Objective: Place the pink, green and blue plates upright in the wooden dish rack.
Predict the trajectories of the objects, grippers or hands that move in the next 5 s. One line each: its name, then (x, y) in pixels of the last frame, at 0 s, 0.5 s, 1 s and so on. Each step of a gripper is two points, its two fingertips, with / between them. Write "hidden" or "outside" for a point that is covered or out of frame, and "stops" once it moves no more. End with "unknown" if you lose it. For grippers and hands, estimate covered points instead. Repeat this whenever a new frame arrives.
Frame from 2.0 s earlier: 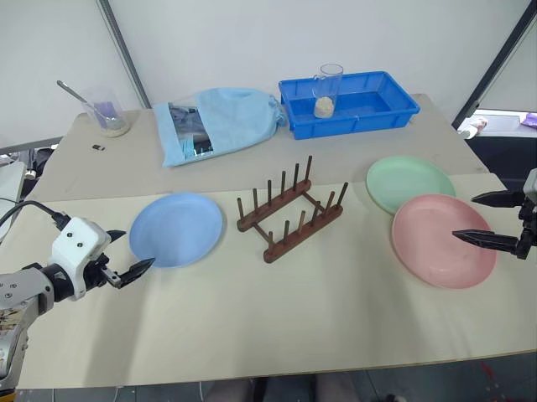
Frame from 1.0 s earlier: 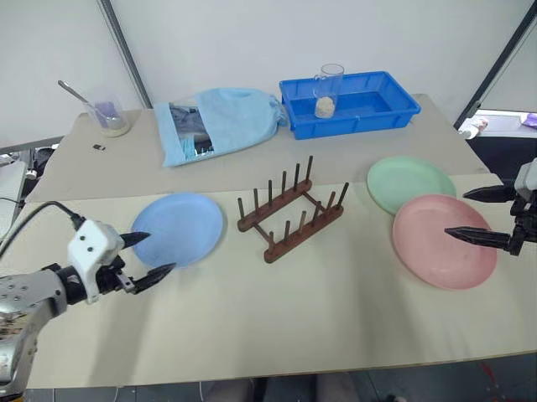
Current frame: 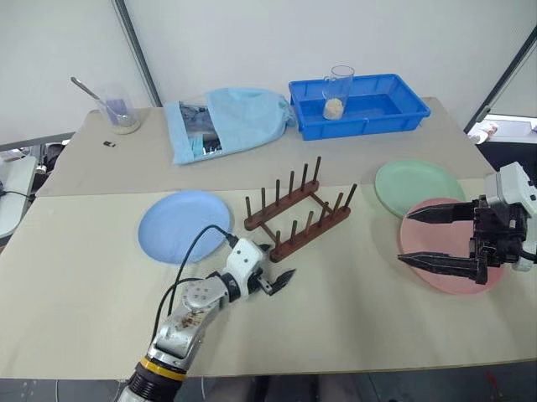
wooden dish rack: (299, 214) (300, 217) (325, 226) (339, 232) (340, 232) (338, 228) (335, 219) (335, 214) stops
pink plate: (452, 246) (452, 246) (451, 246) (451, 246) (452, 246) (449, 244) (447, 244) (448, 244) (447, 243) (454, 243) (464, 234)
left gripper: (273, 245)/(296, 269) (280, 252)/(287, 261) (291, 252)/(296, 265) (294, 247)/(300, 272) (278, 271)/(279, 289) (294, 264)/(297, 268) (289, 259)/(291, 262) (269, 245)/(272, 253) (290, 229)/(291, 278) (298, 228)/(297, 276) (296, 229)/(294, 277)
right gripper: (406, 216)/(397, 256) (402, 223)/(392, 262) (413, 244)/(401, 285) (418, 256)/(406, 297) (395, 259)/(388, 280) (375, 256)/(373, 260) (370, 244)/(368, 247) (388, 229)/(385, 235) (417, 238)/(389, 258) (409, 250)/(401, 256) (420, 243)/(416, 248)

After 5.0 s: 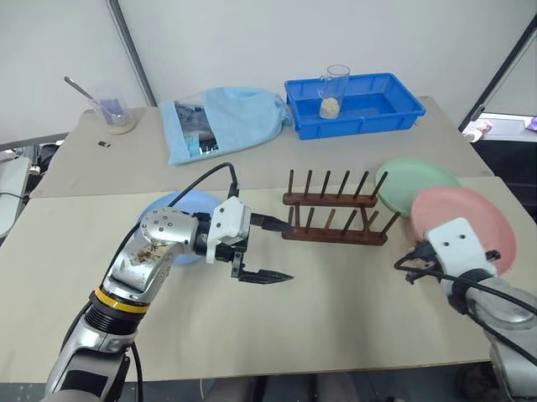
wooden dish rack: (335, 214) (336, 214) (337, 214) (335, 213) (333, 213) (330, 212) (326, 211) (328, 211) (327, 211) (324, 210) (336, 214)
pink plate: (464, 234) (443, 136) (405, 139) (400, 159) (394, 178) (390, 182) (385, 180) (387, 181) (386, 181) (382, 180) (397, 184)
green plate: (420, 190) (422, 191) (422, 190) (420, 189) (417, 187) (414, 186) (407, 184) (409, 183) (419, 157) (472, 46) (383, 69)
blue plate: (181, 227) (180, 228) (178, 229) (177, 230) (176, 230) (173, 231) (169, 232) (169, 232) (169, 232) (168, 234) (177, 229)
left gripper: (296, 229)/(294, 277) (296, 208)/(299, 255) (299, 200)/(303, 246) (301, 200)/(305, 247) (302, 201)/(306, 248) (298, 206)/(303, 253) (304, 208)/(309, 258) (305, 207)/(311, 256) (298, 203)/(307, 251) (280, 189)/(291, 233) (249, 193)/(263, 234)
right gripper: (420, 243)/(416, 248) (431, 151)/(420, 155) (421, 129)/(416, 131) (421, 131)/(415, 133) (420, 133)/(415, 135) (465, 163)/(435, 180) (437, 195)/(416, 225) (415, 203)/(405, 218) (425, 184)/(420, 189) (472, 95)/(458, 100) (389, 90)/(383, 93)

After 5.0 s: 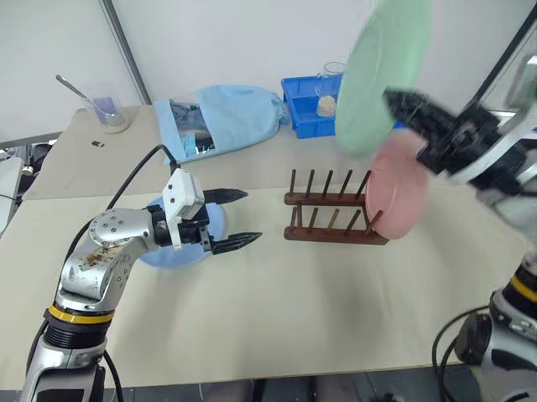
wooden dish rack: (336, 214) (330, 211) (330, 211) (330, 211) (330, 211) (333, 212) (338, 214) (338, 214) (338, 214) (331, 212) (325, 210)
pink plate: (397, 184) (390, 182) (391, 182) (410, 186) (410, 186) (414, 187) (420, 189) (421, 189) (421, 189) (413, 187) (405, 184)
green plate: (383, 69) (359, 141) (352, 153) (347, 182) (347, 182) (350, 182) (355, 183) (355, 183) (355, 183) (348, 182) (341, 180)
blue plate: (177, 229) (174, 230) (174, 230) (174, 230) (174, 230) (176, 229) (185, 227) (196, 228) (209, 171) (242, 129) (241, 123)
left gripper: (249, 193)/(263, 234) (258, 202)/(268, 243) (261, 204)/(271, 246) (263, 203)/(274, 246) (259, 207)/(271, 248) (168, 212)/(189, 223) (144, 247)/(149, 235) (162, 248)/(160, 241) (171, 190)/(168, 183) (197, 143)/(194, 136) (194, 135)/(194, 128)
right gripper: (389, 90)/(383, 93) (368, 151)/(362, 153) (359, 162)/(353, 164) (354, 162)/(347, 165) (416, 127)/(394, 141) (352, 185)/(349, 193) (325, 197)/(323, 216) (319, 195)/(316, 230) (306, 178)/(305, 221) (283, 152)/(281, 192) (262, 157)/(264, 182)

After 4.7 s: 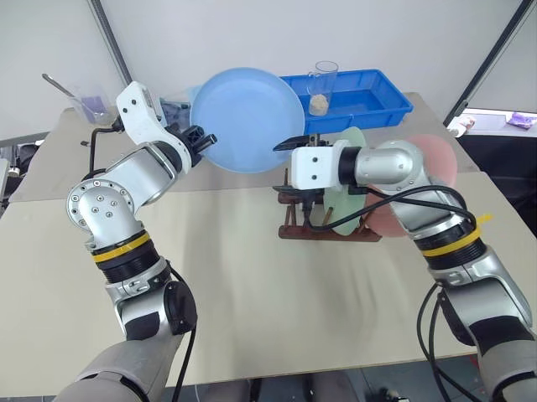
wooden dish rack: (328, 211) (323, 210) (320, 209) (318, 209) (317, 209) (317, 209) (317, 209) (319, 209) (320, 209) (317, 209) (322, 209)
pink plate: (409, 186) (402, 183) (398, 181) (396, 180) (394, 179) (394, 179) (394, 179) (396, 180) (397, 180) (395, 178) (401, 181)
green plate: (345, 181) (339, 180) (336, 179) (334, 179) (332, 178) (332, 178) (332, 178) (334, 179) (335, 179) (332, 178) (338, 179)
blue plate: (248, 120) (236, 125) (242, 128) (261, 131) (279, 134) (290, 147) (291, 171) (291, 181) (291, 179) (289, 178) (294, 179)
left gripper: (200, 133)/(197, 126) (190, 137)/(191, 129) (191, 151)/(196, 153) (199, 171)/(208, 191) (206, 192)/(221, 229) (212, 190)/(226, 227) (216, 189)/(229, 227) (220, 190)/(233, 229) (225, 195)/(238, 233) (231, 204)/(243, 244) (230, 207)/(242, 246)
right gripper: (272, 150)/(272, 188) (256, 162)/(258, 178) (258, 164)/(258, 169) (271, 158)/(268, 161) (284, 152)/(278, 153) (292, 158)/(286, 159) (298, 163)/(284, 164) (352, 134)/(334, 141) (428, 107)/(415, 118) (445, 156)/(441, 158) (460, 135)/(458, 138)

